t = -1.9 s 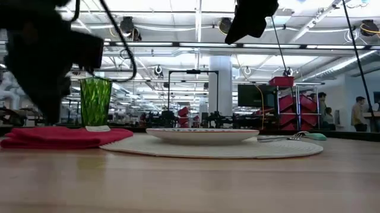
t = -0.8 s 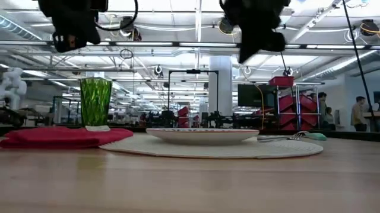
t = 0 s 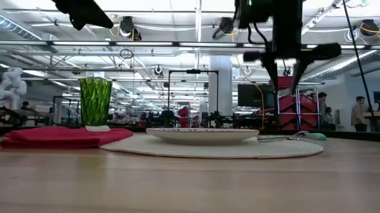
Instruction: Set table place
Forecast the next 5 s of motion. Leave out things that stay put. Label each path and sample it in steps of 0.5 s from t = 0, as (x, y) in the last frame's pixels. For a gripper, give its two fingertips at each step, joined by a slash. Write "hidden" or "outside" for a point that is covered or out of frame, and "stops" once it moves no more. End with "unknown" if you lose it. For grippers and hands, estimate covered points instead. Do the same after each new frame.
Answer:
left gripper: (110, 28)/(113, 25) (110, 28)/(113, 25) (111, 31)/(115, 28) (111, 33)/(115, 30) (111, 34)/(114, 31) (110, 34)/(114, 31) (110, 34)/(114, 31) (110, 34)/(114, 31) (111, 35)/(114, 32) (112, 40)/(116, 37) (112, 40)/(116, 37)
right gripper: (277, 92)/(292, 93) (277, 125)/(294, 125) (273, 133)/(286, 133) (277, 128)/(293, 127) (283, 126)/(298, 125) (284, 134)/(299, 134) (284, 136)/(295, 137) (279, 135)/(291, 135) (274, 134)/(287, 134) stops

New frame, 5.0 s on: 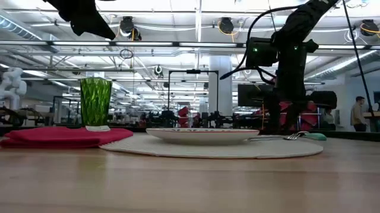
silver fork: (275, 137) (275, 137) (271, 117) (234, 85) (177, 77) (123, 85) (95, 108) (93, 126) (94, 132) stops
left gripper: (112, 40)/(116, 37) (112, 40)/(116, 37) (112, 40)/(115, 37) (101, 39)/(105, 36) (76, 34)/(82, 31) (63, 36)/(69, 34) (62, 42)/(67, 40) (63, 44)/(68, 42) (62, 44)/(67, 42) (62, 44)/(66, 42) (67, 39)/(71, 37)
right gripper: (271, 134)/(284, 134) (274, 135)/(286, 140) (270, 115)/(275, 117) (234, 82)/(238, 84) (181, 75)/(184, 79) (131, 81)/(133, 86) (105, 103)/(108, 107) (102, 118)/(107, 121) (99, 118)/(110, 122) (111, 86)/(122, 90) (162, 61)/(167, 64)

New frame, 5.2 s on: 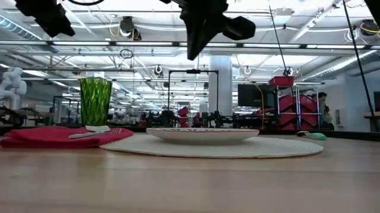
silver fork: (95, 134) (95, 134) (95, 134) (95, 134) (95, 134) (94, 134) (94, 134) (92, 130) (88, 119) (84, 113) (84, 126)
left gripper: (70, 36)/(75, 34) (108, 43)/(112, 41) (108, 58)/(112, 56) (113, 62)/(118, 61) (107, 82)/(116, 80) (102, 102)/(113, 101) (97, 122)/(110, 122) (95, 130)/(106, 131) (95, 121)/(102, 121) (95, 116)/(99, 116) (95, 128)/(99, 127)
right gripper: (189, 59)/(192, 60) (218, 84)/(221, 85) (252, 84)/(255, 85) (257, 79)/(260, 81) (260, 77)/(264, 79) stops

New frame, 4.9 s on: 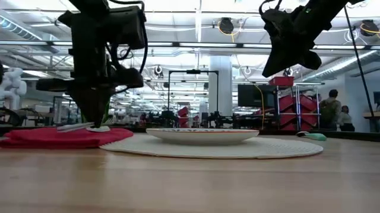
silver fork: (83, 125) (85, 127) (83, 130) (81, 133) stops
left gripper: (96, 128)/(99, 127) (95, 131)/(99, 130) (109, 98)/(114, 96) (123, 65)/(130, 63) (133, 42)/(140, 38) (136, 25)/(141, 20) (117, 27)/(121, 22) (117, 49)/(122, 47) (144, 72)/(151, 67) (165, 82)/(173, 77) (174, 81)/(185, 74)
right gripper: (262, 75)/(266, 78) (262, 75)/(266, 78) (262, 75)/(266, 78) (262, 75)/(266, 78) (253, 67)/(256, 70) (242, 65)/(245, 68) (235, 82)/(237, 84) (225, 66)/(228, 67) (229, 70)/(232, 72) (254, 72)/(257, 73) (261, 66)/(263, 68)

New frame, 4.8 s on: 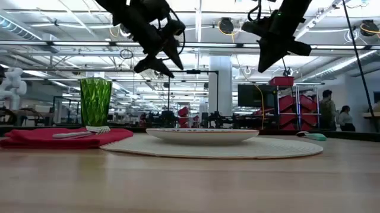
silver table knife: hidden hidden hidden hidden hidden hidden hidden (242, 87) (271, 103) (276, 121) (287, 140)
left gripper: (173, 78)/(183, 70) (176, 86)/(187, 79) (169, 108)/(182, 105) (158, 124)/(173, 123) (149, 133)/(170, 133) (164, 127)/(169, 126) (198, 97)/(203, 95) (238, 90)/(241, 87) (265, 108)/(269, 105) (261, 112)/(268, 108) (235, 94)/(246, 89)
right gripper: (258, 72)/(261, 73) (264, 58)/(267, 60) (270, 59)/(273, 61) (277, 74)/(281, 76) (275, 72)/(278, 74) (275, 72)/(279, 74) (276, 70)/(280, 72) (282, 67)/(286, 70) (292, 66)/(296, 69) stops

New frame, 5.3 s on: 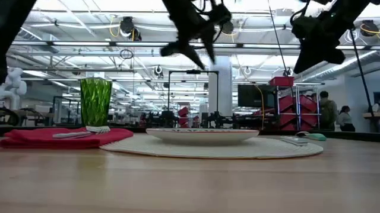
silver table knife: (288, 140) (288, 140) (288, 140) (288, 140) (288, 140) (283, 140) (277, 140) (280, 140) (287, 125) (281, 121) (275, 135)
left gripper: (204, 69)/(214, 64) (150, 78)/(158, 75) (126, 88)/(133, 84) (112, 96)/(119, 91) (114, 98)/(121, 92) stops
right gripper: (294, 72)/(297, 74) (290, 100)/(293, 102) (288, 117)/(296, 119) (283, 130)/(294, 132) (275, 135)/(288, 135) (273, 137)/(280, 136) (269, 137)/(274, 137) (269, 139)/(273, 138) (273, 126)/(278, 125) (269, 124)/(276, 121) (264, 136)/(272, 133)

